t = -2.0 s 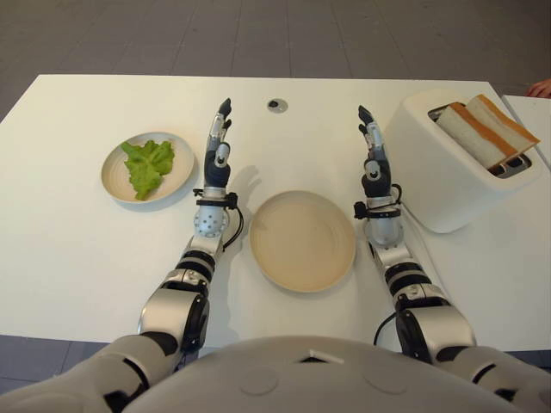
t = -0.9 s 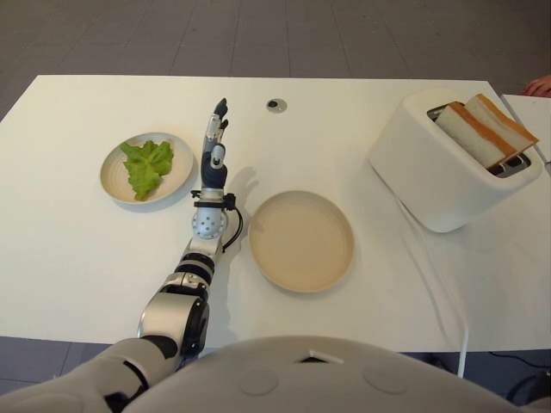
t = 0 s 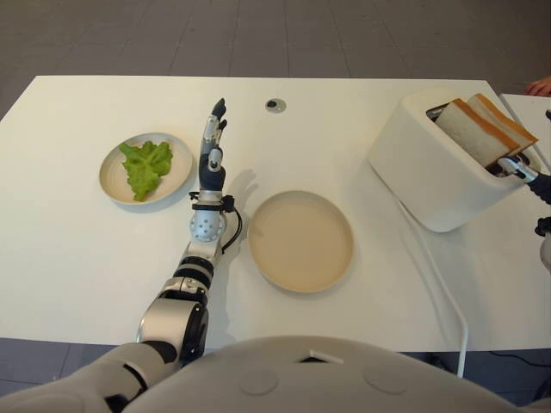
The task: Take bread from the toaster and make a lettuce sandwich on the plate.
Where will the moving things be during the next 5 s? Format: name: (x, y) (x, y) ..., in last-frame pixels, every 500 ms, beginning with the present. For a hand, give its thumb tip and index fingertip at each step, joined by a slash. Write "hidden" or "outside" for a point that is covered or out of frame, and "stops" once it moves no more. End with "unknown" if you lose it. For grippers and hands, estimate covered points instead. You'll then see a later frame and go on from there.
white bread slice: (494, 135) (494, 135) (491, 134) (505, 102) (448, 124) (317, 226) (308, 238) (306, 240) (306, 240) (309, 239) (313, 237)
green lettuce leaf: (147, 167) (147, 167) (147, 167) (147, 167) (147, 167) (147, 167) (147, 167) (147, 167) (142, 159) (212, 182) (301, 212)
round tan plate: (302, 241) (302, 241) (302, 241) (302, 241) (302, 241) (303, 242) (305, 243) (306, 244) (306, 244) (309, 241) (313, 238)
round cream plate: (147, 168) (147, 168) (147, 168) (147, 168) (147, 168) (147, 168) (147, 168) (147, 168) (138, 164) stops
left robot hand: (216, 150)/(223, 99) (216, 151)/(223, 99) (216, 153)/(225, 100) (217, 154)/(226, 101) (218, 152)/(226, 101) (219, 148)/(217, 95) (218, 144)/(193, 81) (172, 170)/(140, 134) (144, 167)/(133, 150) (209, 187)/(209, 170) (296, 213)/(302, 194)
right robot hand: (498, 161)/(547, 112) outside (508, 151)/(539, 118) (506, 149)/(520, 120) outside (340, 207)/(338, 180) (354, 222)/(335, 173) (354, 230)/(331, 173) (348, 230)/(328, 176) (357, 218)/(340, 163) (370, 204)/(357, 147)

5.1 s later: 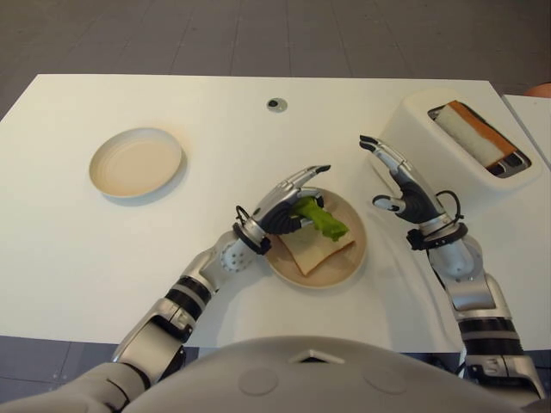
white bread slice: (313, 237) (312, 234) (311, 233) (311, 233) (311, 233) (311, 233) (311, 233) (310, 232) (308, 229) stops
white bread slice: (470, 140) (470, 140) (470, 140) (471, 139) (487, 107) (438, 117) (330, 204) (321, 206) (314, 211) (308, 215) (307, 221)
green lettuce leaf: (319, 218) (317, 234) (316, 244) (316, 244) (316, 244) (316, 244) (316, 244) (315, 242) (312, 239) stops
round tan plate: (314, 237) (314, 236) (314, 235) (314, 235) (314, 235) (314, 235) (314, 235) (313, 233) (311, 230) (309, 226) (309, 226)
left robot hand: (313, 219)/(321, 199) (303, 218)/(307, 179) (280, 199)/(279, 149) (253, 175)/(250, 126) (252, 180)/(253, 131) (239, 174)/(239, 125) (223, 167)/(222, 118) (237, 189)/(246, 140) (252, 235)/(277, 181) (266, 281)/(308, 223) (288, 314)/(334, 259)
right robot hand: (373, 201)/(360, 144) (383, 200)/(370, 139) (434, 182)/(438, 126) (492, 152)/(520, 116) (479, 145)/(503, 126) outside (347, 193)/(355, 171) (337, 194)/(344, 174) (327, 196)/(331, 178) (317, 197)/(319, 181) (311, 200)/(310, 185)

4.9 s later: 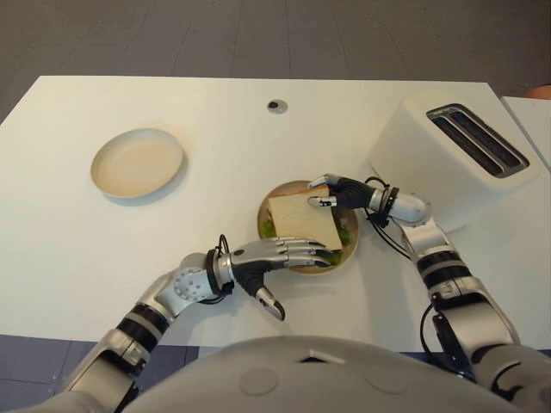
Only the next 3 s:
white bread slice: (307, 228) (311, 215) (294, 190) (281, 184) (283, 154) (284, 140) (283, 139)
white bread slice: (306, 222) (311, 219) (295, 187) (281, 179) (282, 148) (284, 134) (283, 132)
green lettuce leaf: (307, 238) (315, 231) (301, 194) (288, 186) (289, 157) (290, 143) (289, 142)
round tan plate: (308, 227) (313, 219) (298, 191) (286, 184) (288, 154) (289, 139) (288, 138)
left robot hand: (283, 319)/(331, 264) (307, 293)/(349, 237) (307, 258)/(333, 208) (295, 261)/(307, 232) (285, 207)/(286, 191) (264, 200)/(286, 149) (219, 166)/(232, 104)
right robot hand: (308, 201)/(308, 186) (324, 197)/(319, 182) (366, 159)/(343, 91) (317, 240)/(308, 209) (291, 213)/(291, 198) (331, 165)/(318, 131) (362, 154)/(350, 104)

